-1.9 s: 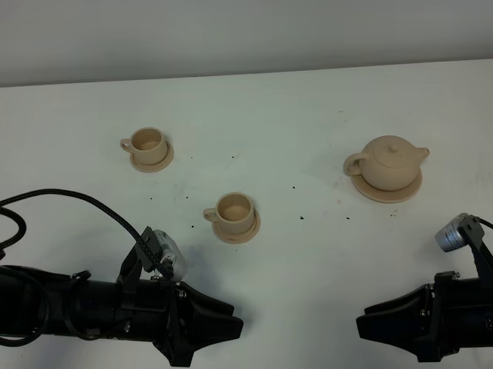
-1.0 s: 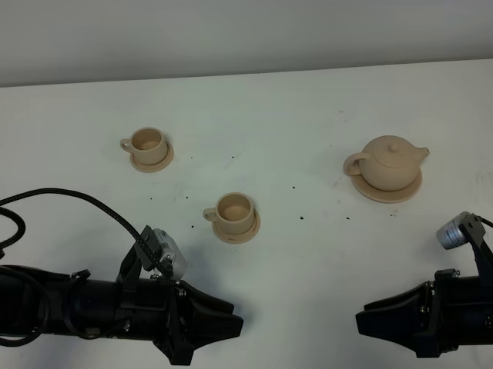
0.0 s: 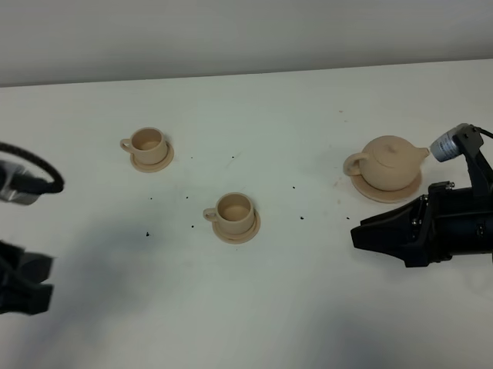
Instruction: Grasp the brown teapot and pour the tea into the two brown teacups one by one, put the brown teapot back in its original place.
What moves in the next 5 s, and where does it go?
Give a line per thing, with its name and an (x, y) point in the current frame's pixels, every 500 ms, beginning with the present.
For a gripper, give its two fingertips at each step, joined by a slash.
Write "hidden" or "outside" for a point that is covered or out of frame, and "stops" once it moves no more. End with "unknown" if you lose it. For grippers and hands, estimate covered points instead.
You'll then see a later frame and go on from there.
right gripper: (353, 238)/(361, 225) (352, 228)/(361, 215) (353, 224)/(362, 212) (353, 207)/(363, 195) (351, 174)/(362, 161) (304, 131)/(316, 114) (290, 148)/(290, 135) (314, 157)/(314, 143) (331, 165)/(331, 150) (339, 168)/(339, 154) (338, 180)/(338, 165)

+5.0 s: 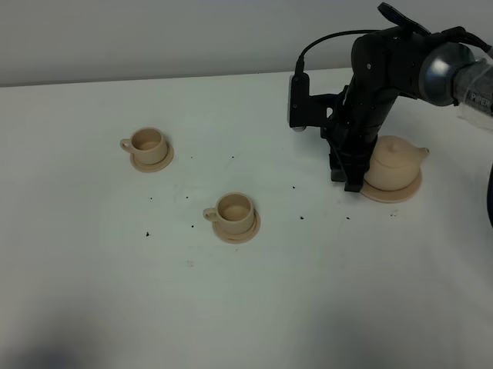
right gripper: (338, 180)/(338, 165) (340, 184)/(339, 169) (344, 193)/(341, 178) (351, 200)/(345, 185) (357, 203)/(349, 190) (358, 202)/(350, 189) (362, 208)/(353, 196) (367, 216)/(357, 205) (369, 217)/(359, 206) (371, 218)/(360, 207) (366, 202)/(354, 193)

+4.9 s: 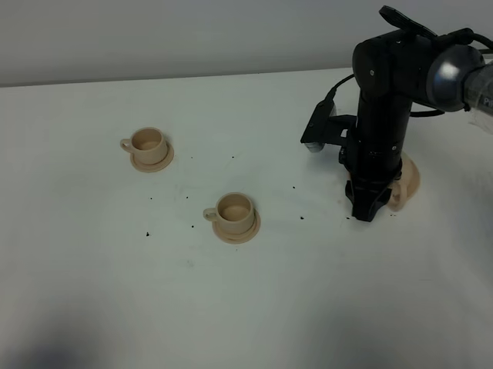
right gripper: (361, 207)/(352, 194) (392, 177)/(367, 182) (407, 177)/(381, 184) (417, 181)/(393, 187) (421, 181)/(398, 188) (421, 185)/(395, 194) (420, 189)/(397, 197) (417, 192)/(400, 199) (414, 196)/(402, 201) (415, 191)/(403, 195) (416, 185)/(405, 189)

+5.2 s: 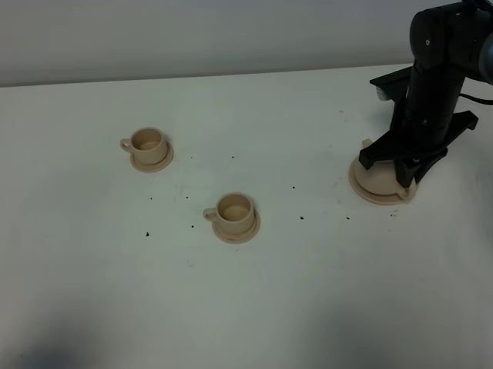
right gripper: (417, 183)/(405, 187) (414, 177)/(403, 182) (416, 193)/(404, 198) (417, 196)/(397, 203) (421, 178)/(396, 190) (423, 181)/(397, 194) (425, 187)/(399, 198) (433, 189)/(408, 202) (438, 177)/(417, 193) (437, 176)/(419, 194) (433, 174)/(416, 191)

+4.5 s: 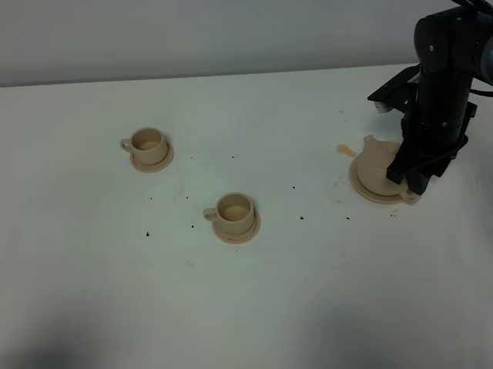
brown teapot: (387, 168) (387, 168) (387, 168) (387, 168) (388, 168) (388, 167) (387, 167) (386, 164) (383, 161) (382, 157) (379, 148)
right gripper: (438, 176)/(419, 194) (433, 174)/(416, 191) (429, 173)/(414, 188) (428, 177)/(413, 191) (429, 176)/(415, 190) (429, 178)/(417, 191) (427, 180)/(420, 187) (424, 176)/(416, 183) (421, 171)/(413, 178) (420, 166)/(411, 173) (416, 158)/(408, 165)

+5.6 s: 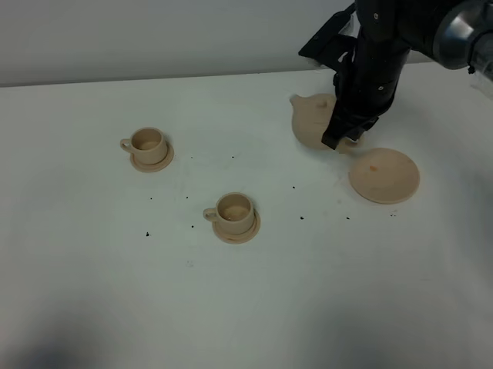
brown teapot: (323, 122) (280, 126) (237, 129) (205, 131) (201, 122) (191, 121) (190, 123) (193, 121) (191, 119) (188, 116) (185, 112)
right gripper: (360, 133)/(352, 140) (315, 133)/(309, 141) (271, 134)/(265, 142) (237, 133)/(232, 142) (235, 123)/(229, 132) (224, 120)/(219, 129) (223, 120)/(218, 129) (223, 116)/(220, 125) (219, 111)/(217, 121) (214, 106)/(213, 116) (210, 101)/(210, 111)

